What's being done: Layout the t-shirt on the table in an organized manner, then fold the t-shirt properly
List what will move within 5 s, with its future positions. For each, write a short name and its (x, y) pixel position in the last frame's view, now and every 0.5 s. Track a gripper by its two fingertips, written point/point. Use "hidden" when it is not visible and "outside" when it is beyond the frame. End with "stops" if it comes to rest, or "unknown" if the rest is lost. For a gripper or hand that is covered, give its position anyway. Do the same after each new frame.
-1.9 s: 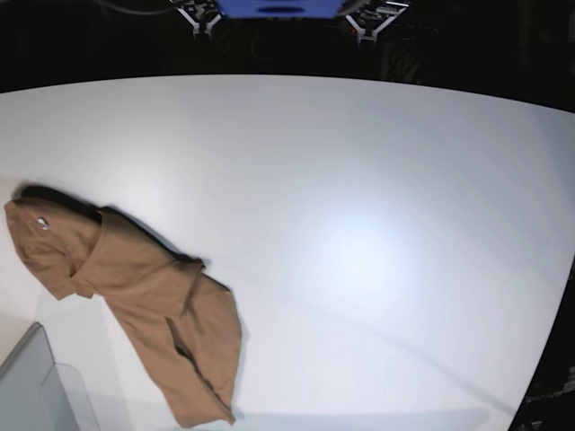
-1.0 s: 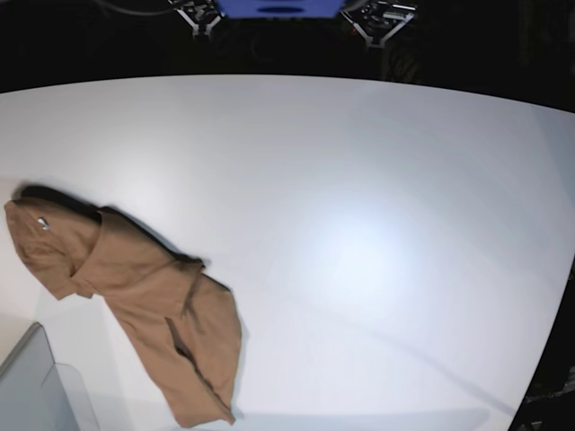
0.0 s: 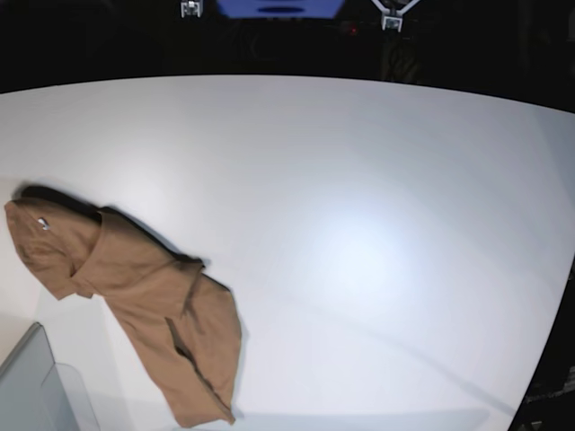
brown t-shirt: (144, 293) (144, 293) (144, 293) (144, 293) (144, 293) (144, 293) (146, 294) (222, 230) (251, 203) (257, 198) (257, 198)
robot's left gripper: outside (403, 5)/(402, 5) (398, 56)/(398, 56) (400, 89)/(400, 89) (405, 96)/(405, 96) (406, 103)/(406, 102) (407, 111)/(406, 111) (433, 143)/(432, 143) (485, 144)/(472, 145) (491, 150)/(470, 155) (429, 205)/(408, 207)
robot's right gripper: outside outside (134, 70)/(132, 71) (174, 199)/(159, 200) (199, 280)/(166, 280) (199, 275)/(170, 275) (180, 289)/(178, 289) (331, 195)/(328, 197) (328, 198)/(297, 212) (230, 207)/(199, 213) (233, 176)/(204, 183)

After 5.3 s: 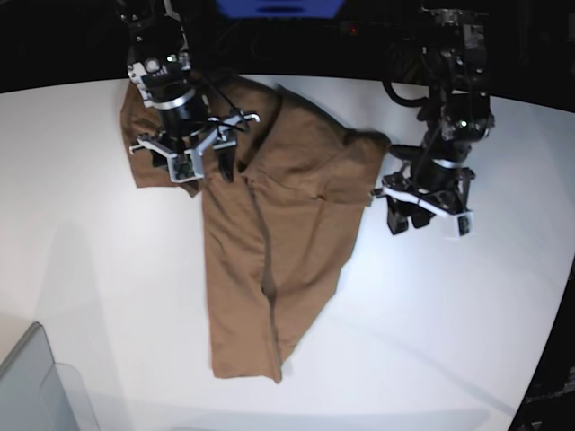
brown t-shirt: (257, 198) (257, 198) (257, 198) (250, 207) (227, 226) (207, 219) (207, 219) (207, 219) (226, 218) (259, 217) (288, 214)
robot's left gripper: (410, 225)/(390, 229) (370, 233)/(352, 236) (365, 235)/(365, 235) (375, 223)/(375, 223) (384, 221)/(384, 221) (384, 217)/(382, 218) (342, 276)/(291, 283) (308, 294)/(257, 292) (289, 290)/(286, 290) (373, 255)/(372, 256) (409, 166)/(407, 166)
robot's right gripper: (230, 177)/(201, 183) (246, 200)/(216, 208) (263, 207)/(237, 215) (244, 229)/(242, 229) (109, 245)/(107, 244) (117, 233)/(99, 225) (114, 222)/(87, 210) (112, 199)/(86, 188) (130, 167)/(102, 159) (157, 180)/(130, 175) (191, 251)/(162, 253)

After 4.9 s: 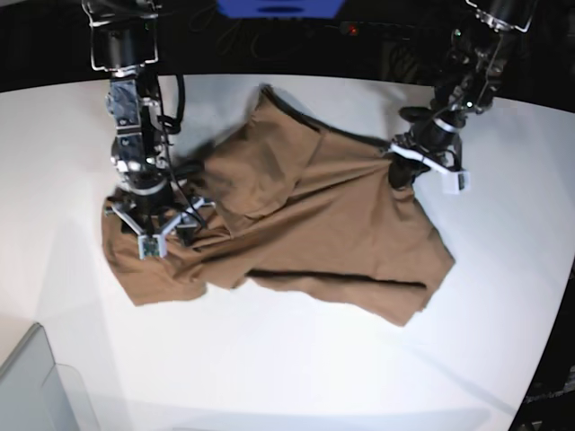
brown t-shirt: (285, 215) (299, 209) (314, 203) (328, 197) (328, 199) (318, 228) (311, 247) stops
robot's left gripper: (397, 182)/(395, 182) (451, 176)/(449, 176) (464, 170)/(436, 181) (511, 230)/(485, 247) (484, 245)/(454, 260) (516, 221)/(486, 236) (529, 230)/(496, 244) (519, 220)/(487, 235) stops
robot's right gripper: (183, 239)/(155, 240) (179, 261)/(146, 263) (235, 179)/(202, 183) (290, 166)/(258, 175) (285, 170)/(255, 179) (234, 232)/(205, 238) (238, 275)/(206, 282) (281, 189)/(249, 192) (300, 171)/(269, 176) (306, 163)/(276, 169) (284, 169)/(282, 170)

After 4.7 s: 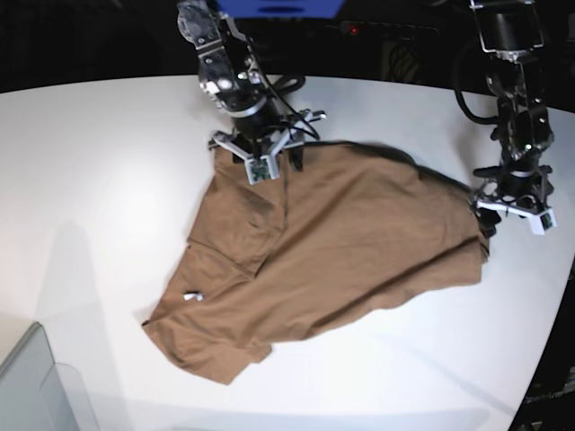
brown t-shirt: (311, 249) (311, 249) (300, 244) (282, 236) (266, 228) (257, 222) (256, 222) (259, 223) (273, 229) (291, 238) (300, 242)
robot's left gripper: (516, 219)/(484, 234) (516, 219)/(484, 234) (514, 218)/(482, 234) (510, 217)/(479, 233) (508, 216)/(477, 232) (496, 236)/(462, 250) (483, 264)/(452, 280) (450, 268)/(449, 269) (468, 336)/(466, 337) (487, 352)/(485, 353) (510, 336)/(484, 353)
robot's right gripper: (298, 166)/(275, 171) (283, 170)/(282, 170) (202, 199)/(200, 199) (132, 149)/(131, 148) (132, 115)/(131, 114) (138, 104)/(137, 104) (139, 108)/(129, 102) (140, 115)/(129, 109) (136, 114)/(125, 108) (132, 115)/(121, 109) (130, 119)/(119, 113)

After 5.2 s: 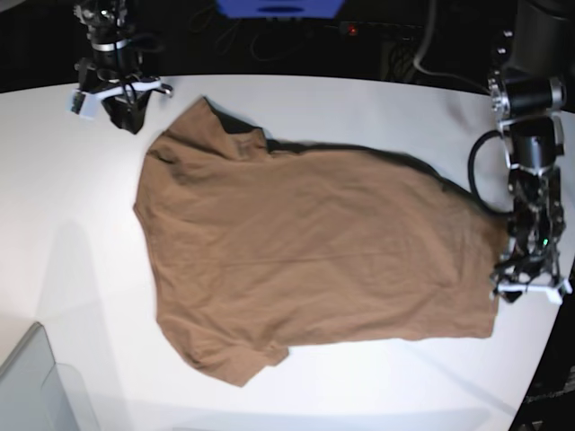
brown t-shirt: (301, 242) (301, 242) (301, 242) (296, 244) (276, 249) (272, 251) (272, 251) (272, 251) (272, 251) (299, 249) (324, 238)
robot's left gripper: (525, 288)/(503, 308) (508, 199)/(491, 222) (483, 202)/(471, 223) (476, 250)/(476, 250) (352, 323)/(352, 323) (362, 320)/(328, 318) (398, 311)/(366, 315) (399, 290)/(368, 294) (383, 294)/(381, 295) (485, 284)/(483, 285) (517, 144)/(516, 146)
robot's right gripper: (139, 128)/(127, 123) (215, 128)/(202, 127) (211, 124)/(198, 124) (207, 124)/(194, 125) (203, 124)/(189, 125) (203, 124)/(189, 125) (201, 128)/(188, 128) (201, 131)/(188, 131) (201, 132)/(188, 132) (198, 141)/(185, 141) (205, 139)/(192, 139)

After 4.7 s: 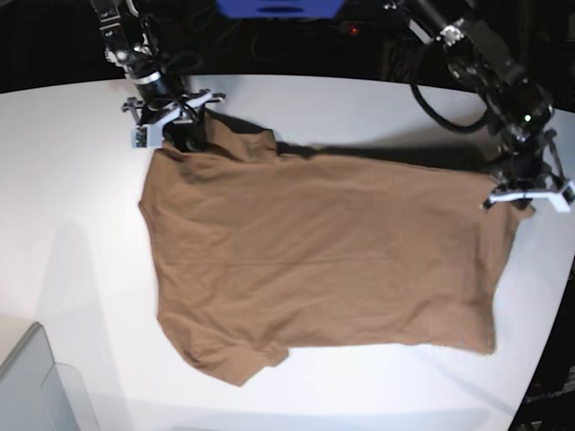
brown t-shirt: (314, 249) (331, 231) (341, 221) (341, 221) (341, 221) (321, 228) (292, 237) (275, 231) (270, 224) stops
robot's left gripper: (520, 203)/(519, 204) (511, 125)/(510, 127) (522, 122)/(521, 124) (525, 91)/(522, 112) (546, 135)/(543, 154) (499, 169)/(492, 178) (465, 225)/(457, 234) (492, 241)/(483, 250) (520, 141)/(497, 167) (473, 155)/(455, 171) (466, 164)/(459, 171)
robot's right gripper: (203, 141)/(190, 141) (208, 131)/(194, 131) (212, 138)/(199, 139) (217, 164)/(202, 165) (232, 200)/(218, 201) (196, 192)/(183, 192) (154, 169)/(142, 168) (131, 157)/(119, 153) (136, 118)/(122, 115) (147, 102)/(126, 95) (151, 96)/(131, 88)

